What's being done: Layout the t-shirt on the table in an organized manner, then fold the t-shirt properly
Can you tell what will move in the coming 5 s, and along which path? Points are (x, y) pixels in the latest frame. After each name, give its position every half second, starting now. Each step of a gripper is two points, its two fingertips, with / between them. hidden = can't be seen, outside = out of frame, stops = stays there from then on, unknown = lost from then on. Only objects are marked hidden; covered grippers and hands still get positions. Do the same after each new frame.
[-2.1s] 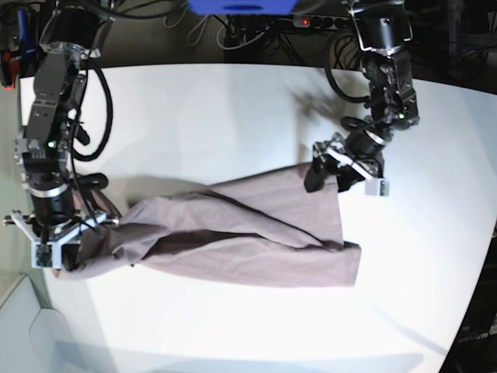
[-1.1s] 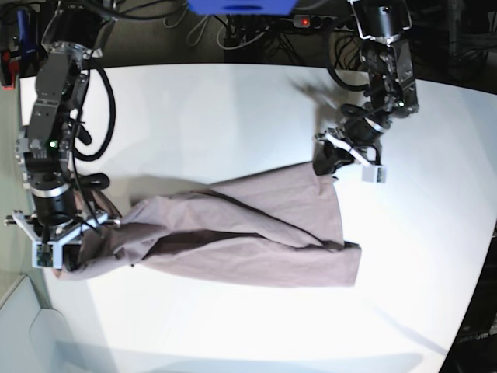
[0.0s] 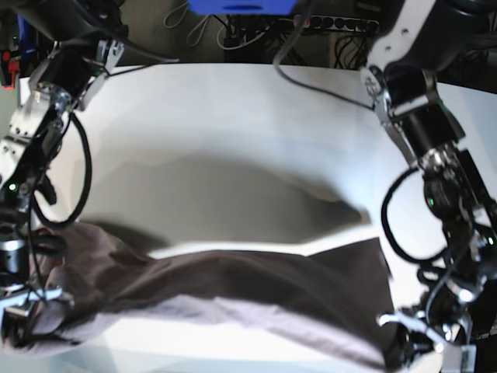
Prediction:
mauve t-shirt: (210, 291) (205, 295) (193, 318) (177, 349) (215, 303) (233, 238) (237, 225) stops
robot's left gripper: (392, 359)/(391, 359) outside (394, 362)/(393, 362) outside (379, 340)/(378, 340) (404, 202)/(403, 202) (406, 163)/(398, 163) (467, 186)/(439, 188) (345, 217)/(313, 209) (364, 211)/(335, 206) (365, 209)/(336, 204)
robot's right gripper: (18, 343)/(15, 342) (13, 346)/(9, 345) (25, 352)/(21, 351) outside (48, 301)/(45, 301) (96, 197)/(93, 197) (107, 151)/(95, 156) (45, 153)/(25, 156) (69, 115)/(50, 120) (100, 118)/(77, 122) (123, 119)/(101, 123)

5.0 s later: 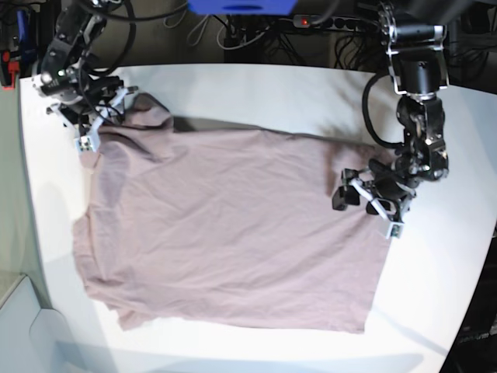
mauve t-shirt: (235, 223) (233, 224) (231, 225) (234, 231) (235, 232) (235, 232) (234, 231) (230, 221) (229, 212) stops
robot's left gripper: (365, 209)/(336, 204) (366, 209)/(337, 204) (366, 209)/(336, 205) (369, 213)/(339, 208) (369, 212)/(340, 207) (369, 212)/(339, 208) (369, 213)/(339, 208) (369, 213)/(339, 208) (373, 217)/(343, 213) (277, 261)/(247, 251) (234, 235)/(234, 235)
robot's right gripper: (123, 118)/(101, 122) (86, 125)/(84, 126) (80, 125)/(78, 126) (105, 185)/(103, 186) (71, 188)/(52, 194) (100, 149)/(78, 155) (108, 161)/(90, 165) (106, 118)/(104, 118) (113, 107)/(111, 108) (114, 108)/(112, 109) (114, 113)/(112, 114)

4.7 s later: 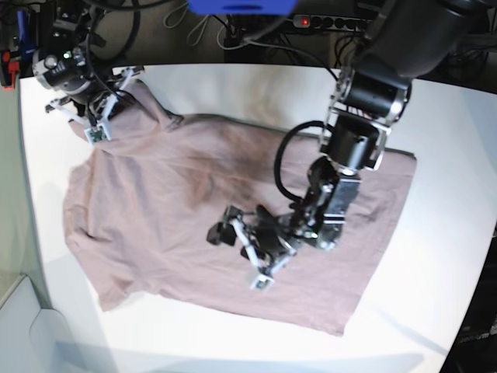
mauve t-shirt: (229, 212) (229, 213) (259, 214) (269, 207) (269, 207) (269, 207) (269, 207) (276, 214) (288, 219) (294, 221) (288, 223)
robot's left gripper: (240, 250)/(212, 236) (242, 228)/(241, 228) (325, 237)/(325, 237) (341, 232)/(341, 232) (339, 233)/(339, 233) (340, 232)/(340, 232) (340, 228)/(340, 228) (341, 229)/(341, 228) (367, 237)/(367, 237) (343, 253)/(343, 253) (413, 188)/(412, 188)
robot's right gripper: (114, 110)/(112, 110) (113, 119)/(111, 120) (122, 116)/(120, 116) (153, 88)/(152, 89) (141, 91)/(129, 103) (67, 117)/(48, 134) (125, 182)/(124, 182) (147, 217)/(146, 217) (110, 255)/(109, 256) (157, 248)/(157, 248) (172, 235)/(172, 235)

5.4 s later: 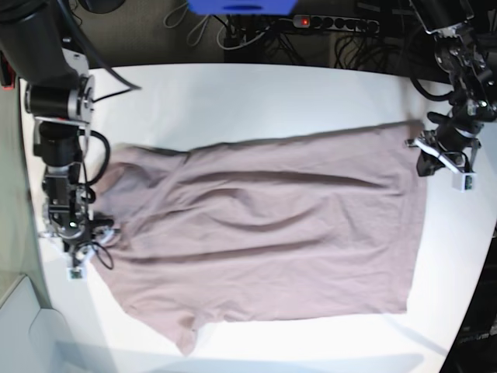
mauve t-shirt: (264, 229) (260, 230) (256, 232) (252, 236) (249, 239) stops
robot's left gripper: (420, 174)/(419, 174) (389, 174)/(389, 174) (384, 194)/(384, 194) (372, 221)/(372, 221) (374, 221)/(374, 221) (401, 222)/(401, 222) (407, 175)/(407, 175) (414, 182)/(414, 182) (417, 196)/(417, 196) (438, 189)/(422, 191) (417, 185)/(404, 187)
robot's right gripper: (92, 251)/(92, 251) (44, 257)/(43, 257) (84, 171)/(84, 171) (125, 147)/(111, 153) (160, 145)/(139, 154) stops

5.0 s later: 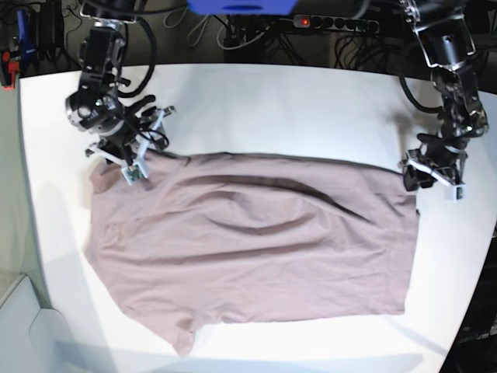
mauve t-shirt: (247, 241) (243, 243) (239, 246) (238, 247) (238, 247) (238, 247) (238, 247) (236, 248) (232, 249) stops
robot's left gripper: (417, 185)/(404, 187) (400, 195)/(399, 195) (414, 239)/(412, 239) (375, 265)/(374, 265) (409, 289)/(399, 291) (396, 239)/(391, 237) (320, 200)/(320, 200) (284, 217)/(284, 217) (356, 250)/(353, 248) (381, 249)/(361, 245) (404, 256)/(376, 261)
robot's right gripper: (163, 146)/(142, 155) (163, 146)/(142, 155) (163, 147)/(142, 156) (162, 147)/(141, 157) (156, 149)/(135, 159) (159, 157)/(136, 169) (158, 158)/(135, 170) (158, 153)/(135, 165) (151, 153)/(128, 164) stops

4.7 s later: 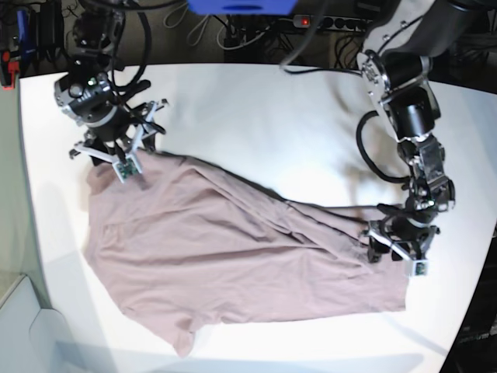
robot's left gripper: (390, 259)/(370, 260) (392, 257)/(362, 260) (379, 260)/(349, 258) (374, 261)/(356, 260) (390, 261)/(359, 263) (376, 264)/(360, 263) (376, 259)/(361, 258) (390, 256)/(355, 255) (374, 259)/(360, 258) (375, 271)/(371, 271) (387, 269)/(367, 265)

